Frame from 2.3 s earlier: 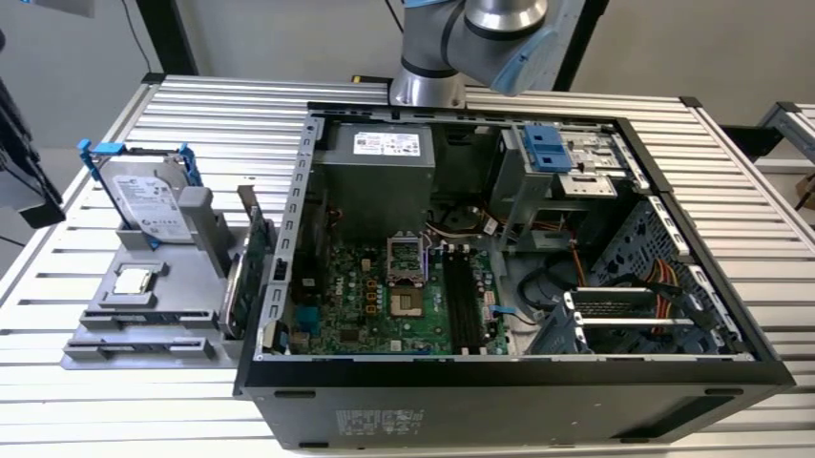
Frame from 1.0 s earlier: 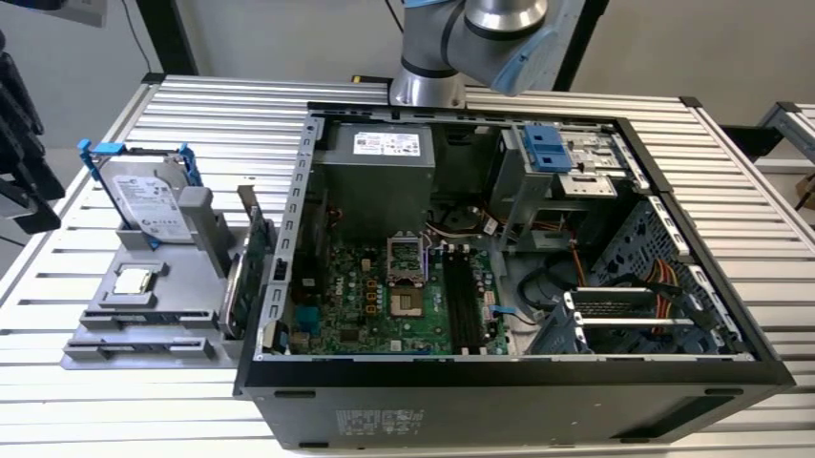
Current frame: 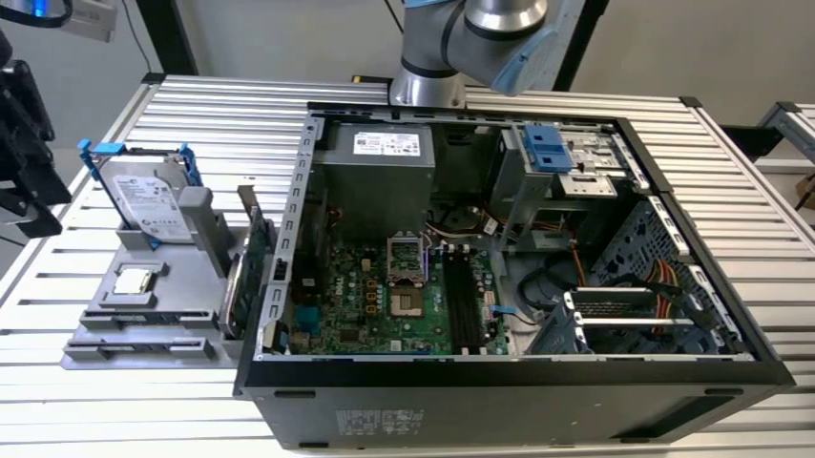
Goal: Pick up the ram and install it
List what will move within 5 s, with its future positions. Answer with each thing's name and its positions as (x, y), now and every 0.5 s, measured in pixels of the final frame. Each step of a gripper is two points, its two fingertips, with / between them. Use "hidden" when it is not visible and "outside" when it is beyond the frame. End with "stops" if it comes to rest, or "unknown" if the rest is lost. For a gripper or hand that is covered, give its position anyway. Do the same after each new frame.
gripper: (56, 168)/(31, 246) (65, 172)/(29, 251) (74, 177)/(29, 256) (81, 182)/(31, 260) (85, 189)/(35, 267) (89, 195)/(39, 273) (94, 200)/(46, 277) (95, 201)/(47, 278) (99, 196)/(55, 274) stops

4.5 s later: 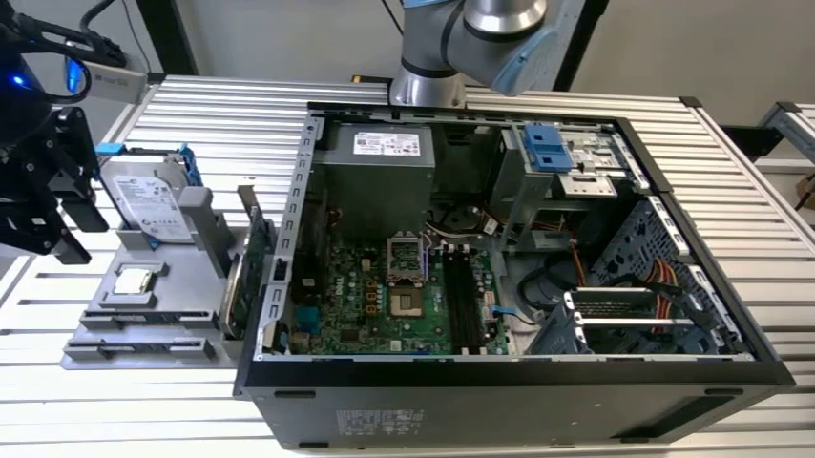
gripper: (100, 198)/(56, 276) (101, 199)/(57, 276) (102, 201)/(59, 279) (104, 205)/(62, 282) (105, 206)/(63, 283) (106, 207)/(64, 284) (107, 209)/(66, 286) (109, 211)/(68, 288) (110, 213)/(70, 290) stops

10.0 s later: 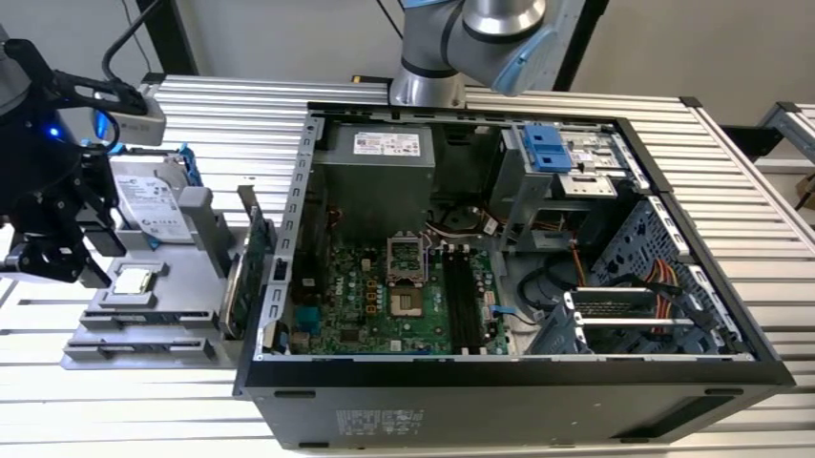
gripper: (118, 225)/(80, 300) (118, 225)/(80, 301) (119, 226)/(81, 302) (121, 232)/(85, 307) (123, 237)/(88, 312) (125, 243)/(91, 317) (127, 247)/(95, 322) (129, 250)/(98, 324) stops

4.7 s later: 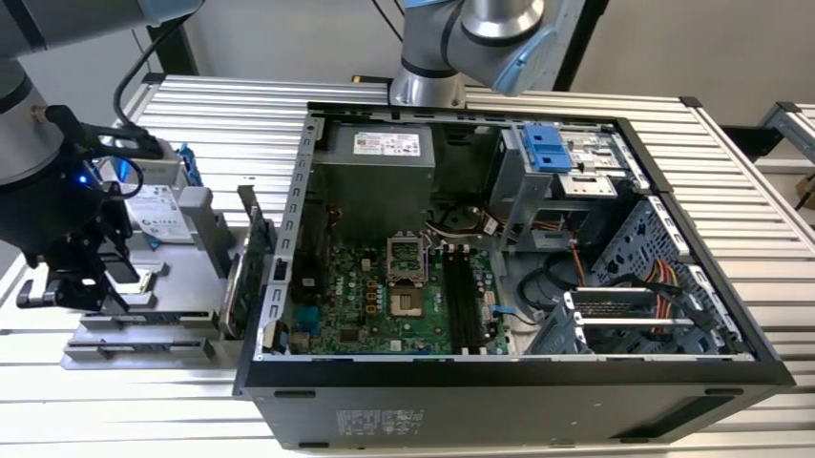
gripper: (130, 253)/(102, 327) (131, 256)/(103, 329) (133, 259)/(105, 332) (135, 262)/(108, 335) (137, 266)/(111, 339) (140, 271)/(114, 343) (140, 278)/(115, 349) (140, 285)/(116, 357) (141, 294)/(116, 367) (142, 299)/(118, 372) (142, 303)/(118, 375)

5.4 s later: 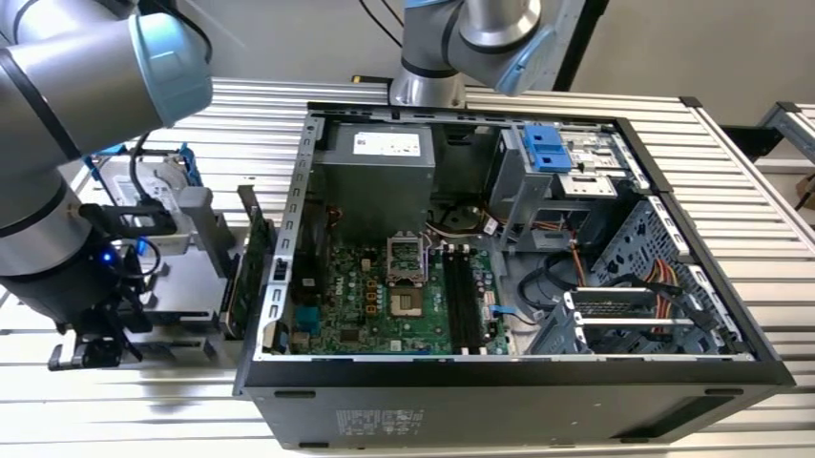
gripper: (142, 305)/(118, 378) (142, 307)/(118, 380) (142, 307)/(118, 380) (136, 347)/(136, 347) stops

